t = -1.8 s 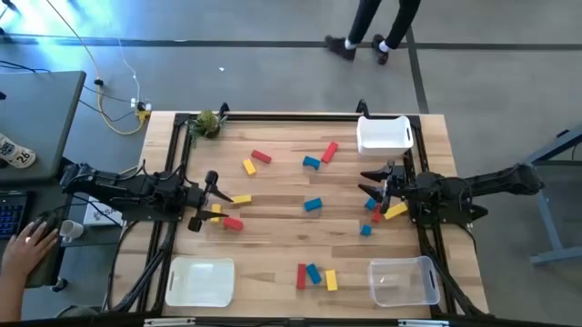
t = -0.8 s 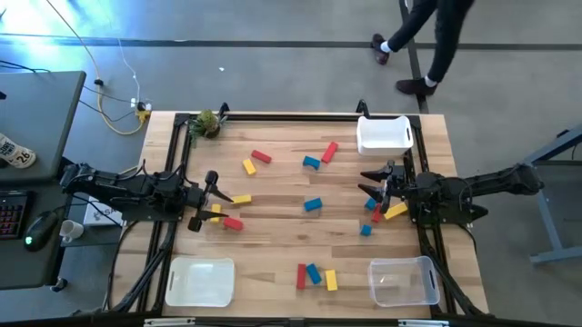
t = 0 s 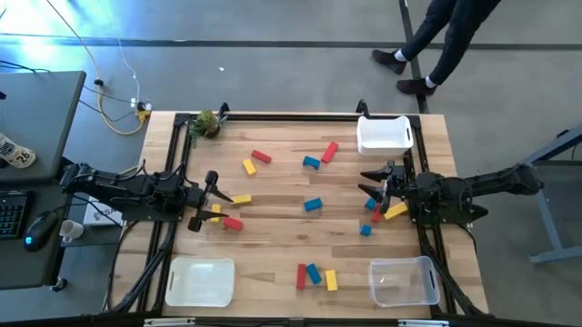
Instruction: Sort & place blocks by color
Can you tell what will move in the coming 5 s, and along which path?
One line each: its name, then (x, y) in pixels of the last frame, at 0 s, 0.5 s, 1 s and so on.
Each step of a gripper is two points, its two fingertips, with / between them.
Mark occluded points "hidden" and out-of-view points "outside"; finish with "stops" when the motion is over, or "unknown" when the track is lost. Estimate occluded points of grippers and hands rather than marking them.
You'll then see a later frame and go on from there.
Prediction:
robot's left gripper: (234, 204)/(229, 217) (234, 204)/(229, 217) (234, 204)/(229, 217) (234, 204)/(229, 217) (234, 204)/(229, 217) (234, 202)/(230, 215) (234, 201)/(230, 214) (235, 199)/(231, 212) (235, 192)/(233, 205) stops
robot's right gripper: (358, 184)/(360, 174) (358, 184)/(360, 174) (358, 184)/(360, 174) (358, 184)/(360, 174) (358, 184)/(360, 174) (358, 184)/(360, 174) (358, 181)/(360, 172) (364, 174)/(364, 165) (373, 175)/(370, 164) (361, 173)/(364, 164) (363, 187)/(370, 181)

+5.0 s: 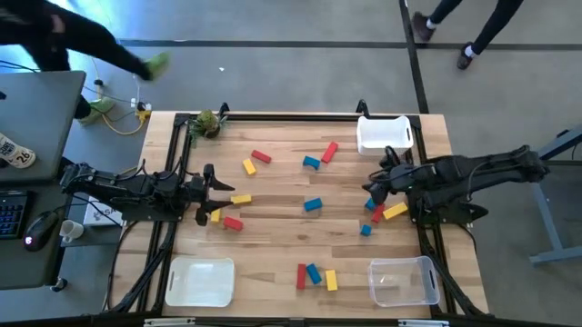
robot's right gripper: (363, 187)/(370, 181) (366, 200)/(375, 192) (367, 208)/(375, 199) (366, 207)/(374, 199) (368, 207)/(372, 203) (356, 202)/(361, 198) (348, 154)/(354, 150) (368, 135)/(374, 133) (377, 132)/(384, 130) (374, 132)/(382, 130) (376, 129)/(387, 126)

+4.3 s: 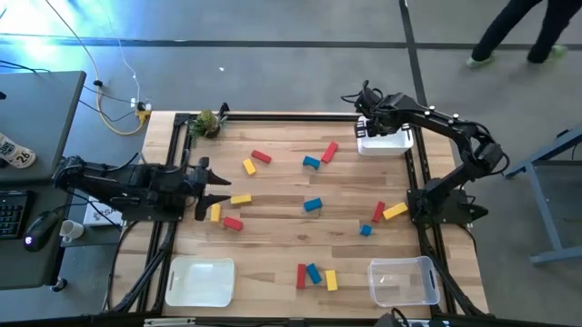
yellow block: (241, 200) (241, 200) (241, 200) (241, 200) (241, 200) (241, 200) (241, 201) (238, 210) (225, 231) (208, 252) (199, 266)
robot's left gripper: (232, 185)/(231, 197) (238, 186)/(239, 198) (242, 187)/(243, 199) (238, 186)/(239, 197) (237, 191)/(238, 202) (238, 194)/(239, 204) (239, 199)/(239, 203) (238, 209)/(237, 213) (223, 231)/(222, 235) (203, 256)/(201, 260) (193, 267)/(191, 272)
robot's right gripper: (375, 132)/(382, 130) (376, 130)/(385, 127) (373, 129)/(386, 126) (368, 130)/(381, 127) (356, 131)/(368, 128) (346, 145)/(357, 140) (337, 170)/(347, 163) (329, 189)/(337, 180) (324, 200)/(331, 190) stops

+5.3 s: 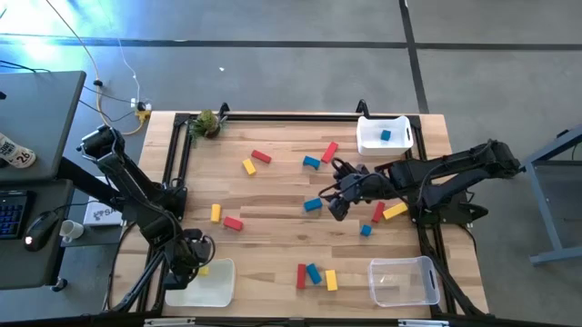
robot's left gripper: (195, 268)/(193, 275) (195, 267)/(192, 277) (201, 270)/(198, 280) (235, 244)/(232, 255) (244, 230)/(242, 241) stops
robot's right gripper: (326, 200)/(334, 189) (342, 204)/(351, 194) (354, 204)/(365, 195) (372, 197)/(386, 192) (378, 206)/(388, 196) (384, 216)/(384, 201) (385, 220)/(376, 207) (383, 219)/(374, 208) (388, 217)/(381, 205) (380, 218)/(372, 206) (381, 219)/(373, 207)

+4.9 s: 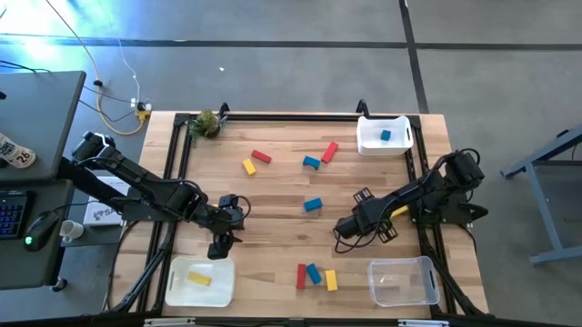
robot's left gripper: (244, 231)/(242, 241) (244, 230)/(242, 241) (244, 231)/(242, 241) (244, 231)/(242, 241) (244, 231)/(242, 241) (244, 229)/(243, 239) (245, 225)/(245, 236) (245, 225)/(245, 235) (246, 220)/(248, 230) (248, 215)/(250, 225) (255, 203)/(258, 213)
robot's right gripper: (381, 219)/(373, 207) (386, 218)/(379, 207) (382, 219)/(376, 209) (378, 218)/(376, 214) (370, 214)/(370, 210) (361, 208)/(362, 204) (352, 223)/(353, 218) (369, 257)/(371, 252) (401, 277)/(402, 272) (405, 284)/(406, 277) (403, 290)/(404, 282)

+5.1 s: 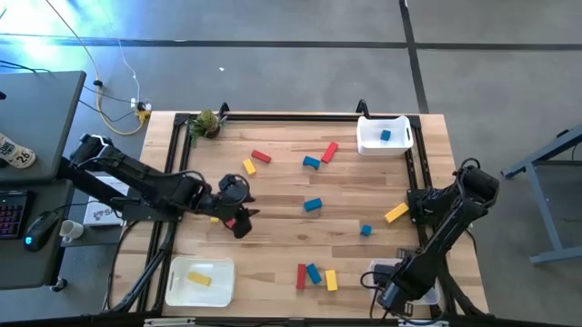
robot's left gripper: (256, 201)/(259, 210) (257, 196)/(261, 205) (258, 182)/(262, 194) (256, 176)/(259, 189) (247, 167)/(253, 178) (245, 163)/(252, 173) stops
robot's right gripper: (402, 291)/(403, 282) (394, 285)/(397, 277) (378, 267)/(384, 262) (345, 242)/(351, 238) (317, 200)/(323, 195) (308, 164)/(312, 157) (303, 138)/(308, 128) (302, 154)/(307, 144) (306, 166)/(311, 156) (309, 168)/(314, 160) (311, 167)/(314, 163)

